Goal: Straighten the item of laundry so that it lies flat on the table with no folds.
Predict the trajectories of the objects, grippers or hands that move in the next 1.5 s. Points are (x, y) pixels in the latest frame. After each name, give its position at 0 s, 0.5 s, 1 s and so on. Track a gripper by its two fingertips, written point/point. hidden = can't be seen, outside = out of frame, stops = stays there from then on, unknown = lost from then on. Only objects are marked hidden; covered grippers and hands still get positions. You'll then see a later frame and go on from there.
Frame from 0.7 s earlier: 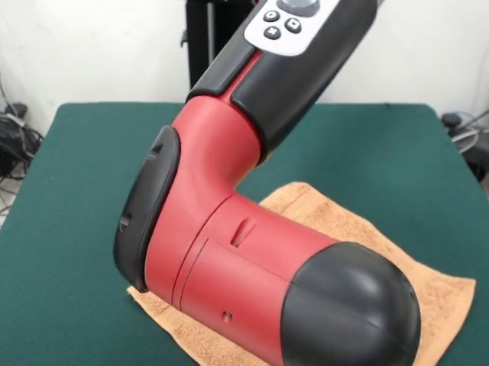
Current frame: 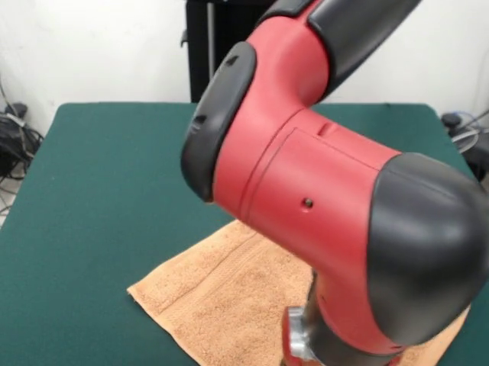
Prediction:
gripper: outside (299, 348)/(261, 348) (286, 305)/(244, 303) (265, 267)/(219, 264)

